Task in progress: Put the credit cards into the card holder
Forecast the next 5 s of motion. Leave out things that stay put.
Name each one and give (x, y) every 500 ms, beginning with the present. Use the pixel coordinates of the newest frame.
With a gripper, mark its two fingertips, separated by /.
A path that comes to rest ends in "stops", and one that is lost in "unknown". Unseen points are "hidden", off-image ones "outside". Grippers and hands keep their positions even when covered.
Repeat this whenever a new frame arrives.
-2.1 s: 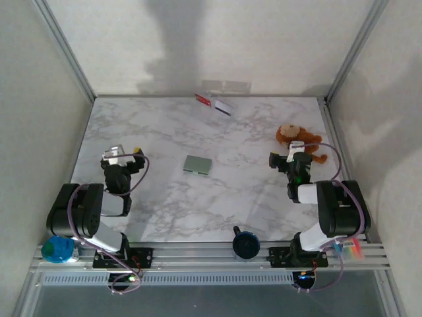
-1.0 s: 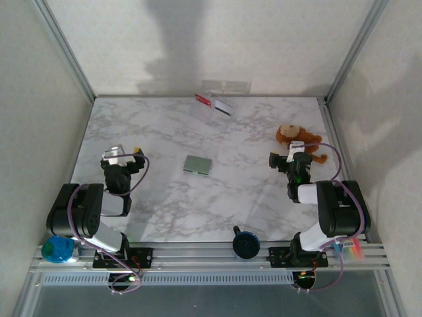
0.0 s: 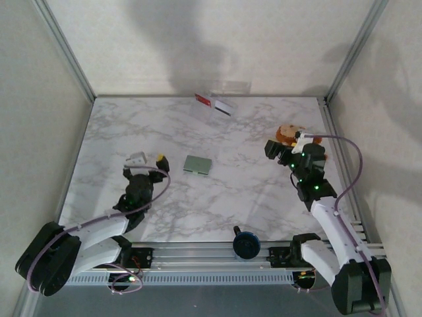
green card holder: (197, 165) (197, 165) (197, 165) (197, 165) (197, 165) (197, 165) (197, 166) (198, 167) (199, 170) (202, 180) (202, 190)
robot's left gripper: (136, 160)/(159, 155) (137, 165)/(160, 160) (139, 165)/(162, 160) (146, 165)/(169, 163) (144, 166)/(168, 164) (143, 166)/(166, 163) stops
robot's right gripper: (270, 141)/(291, 145) (252, 145)/(270, 152) (222, 133)/(241, 136) (225, 107)/(243, 111) (203, 148)/(218, 147) (192, 155)/(206, 149) (200, 173)/(213, 169) (190, 168)/(209, 160) (188, 173)/(205, 163) (195, 184)/(212, 182) (190, 189)/(206, 193)

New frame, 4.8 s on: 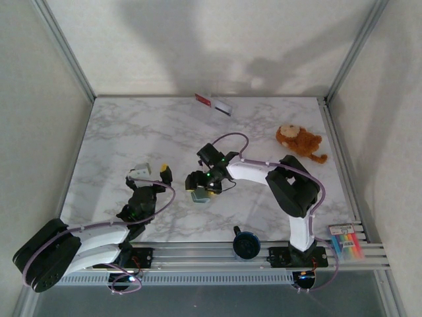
green card holder: (200, 190) (206, 191) (204, 188) (203, 188) (202, 188) (198, 189) (186, 197) stops
robot's left gripper: (139, 168)/(163, 164) (142, 164)/(166, 160) (160, 160)/(177, 151) (186, 173)/(193, 168) (187, 175)/(190, 172) (188, 175)/(188, 175) (183, 183)/(183, 183) (181, 183)/(181, 183) (172, 185)/(183, 174) (173, 195)/(180, 190) (178, 199)/(182, 196)
robot's right gripper: (189, 190)/(205, 193) (197, 188)/(211, 194) (194, 185)/(206, 190) (194, 186)/(206, 191) (193, 185)/(205, 189) (191, 188)/(205, 191) (189, 196)/(205, 191) (182, 203)/(193, 202) (194, 205)/(206, 204) (188, 197)/(198, 196) (188, 197)/(195, 196)

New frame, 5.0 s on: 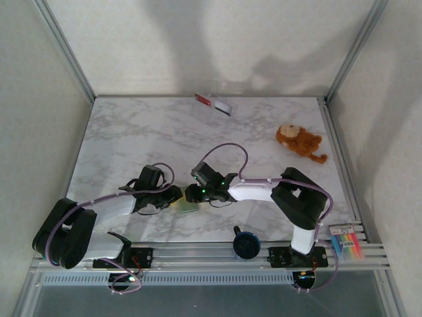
green card holder: (188, 200) (189, 196) (190, 196) (195, 195) (213, 196) (212, 195) (204, 194) (207, 195) (205, 195) (202, 195) (207, 196)
robot's left gripper: (178, 199)/(182, 196) (182, 193)/(182, 193) (181, 196)/(181, 196) (184, 193)/(184, 193) (198, 196)/(202, 194) (197, 194)/(204, 191) (195, 196)/(202, 193) (195, 199)/(200, 197) (194, 199)/(201, 196) (190, 196)/(200, 191) (192, 195)/(196, 193)
robot's right gripper: (188, 197)/(195, 196) (187, 197)/(197, 195) (190, 199)/(195, 197) (216, 191)/(216, 191) (230, 190)/(230, 190) (219, 192)/(219, 192) (212, 187)/(212, 187) (226, 188)/(226, 188) (219, 187)/(219, 187) (208, 186)/(208, 186) (216, 188)/(216, 188)

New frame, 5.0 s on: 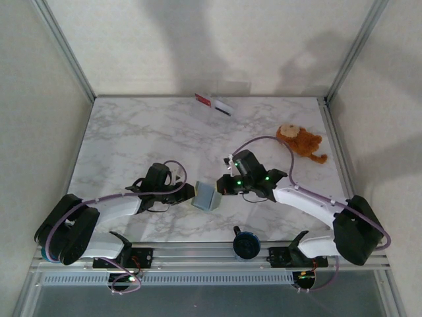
green card holder: (207, 196) (212, 196) (217, 195) (222, 195) stops
robot's left gripper: (192, 195)/(196, 193) (195, 199)/(196, 198) (198, 197)/(200, 196) (205, 194)/(205, 194) (206, 194)/(206, 194) (208, 194)/(208, 194) (208, 194)/(208, 194) (207, 194)/(207, 194) (202, 197)/(206, 195) (175, 183)/(192, 177) (155, 175)/(177, 169)
robot's right gripper: (217, 188)/(217, 188) (226, 192)/(228, 192) (231, 195)/(231, 195) (227, 197)/(234, 196) (218, 194)/(236, 192) (211, 198)/(228, 197) (219, 197)/(236, 197) (239, 195)/(259, 195) (226, 192)/(243, 192) (232, 174)/(252, 173) (232, 124)/(252, 127)

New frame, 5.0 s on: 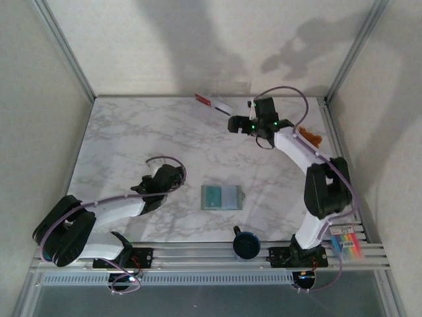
clear acrylic card stand: (212, 110) (212, 110) (207, 112) (202, 113) (201, 114) (201, 113) (213, 123) (227, 134) (236, 141) (240, 143) (240, 143)
red credit card: (203, 100) (203, 100) (200, 101) (198, 101) (198, 101) (198, 101) (213, 111) (229, 120) (240, 126) (245, 128) (245, 128)
white card with black stripe: (224, 108) (224, 108) (216, 112) (211, 116) (209, 118) (207, 118) (218, 129) (231, 140) (240, 148) (244, 150) (244, 150)
robot's left gripper: (155, 175)/(177, 169) (145, 177)/(166, 169) (146, 178)/(167, 170) (147, 178)/(168, 170) (148, 178)/(169, 170) (149, 177)/(170, 169) (149, 177)/(170, 169) (150, 177)/(171, 170) (154, 177)/(174, 170) stops
robot's right gripper: (232, 125)/(252, 127) (227, 94)/(241, 99) (221, 101)/(231, 105) (212, 113)/(219, 115) (215, 115)/(218, 115) (217, 117)/(217, 117) (222, 125)/(222, 125) (247, 149)/(247, 149) (252, 154)/(252, 154) (251, 153)/(253, 153) (252, 154)/(258, 155)

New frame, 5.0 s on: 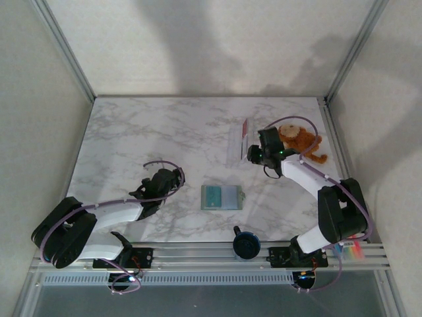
clear acrylic card stand: (240, 143) (240, 143) (242, 143) (245, 146) (250, 147) (253, 145) stops
red credit card: (245, 128) (245, 128) (245, 128) (246, 131) (249, 131) hidden hidden (256, 129) stops
white card with black stripe: (244, 150) (244, 150) (246, 150) (252, 151) (257, 151) (259, 148) (259, 152) (253, 160) (243, 170) (235, 169) (229, 168)
robot's left gripper: (156, 176)/(177, 170) (155, 176)/(176, 169) (154, 175)/(176, 168) (154, 176)/(176, 169) (154, 176)/(176, 170) (156, 176)/(177, 170) (156, 176)/(176, 170) (161, 157)/(185, 152) (181, 155)/(198, 151) (213, 168)/(220, 162) (221, 166)/(222, 162)
robot's right gripper: (252, 154)/(258, 155) (245, 142)/(261, 144) (247, 150)/(264, 150) (254, 148)/(267, 147) (261, 147)/(265, 146) (261, 145)/(261, 145) (259, 137)/(259, 137) (258, 163)/(258, 163) (250, 172)/(250, 172) (243, 169)/(243, 169) (231, 170)/(231, 170)

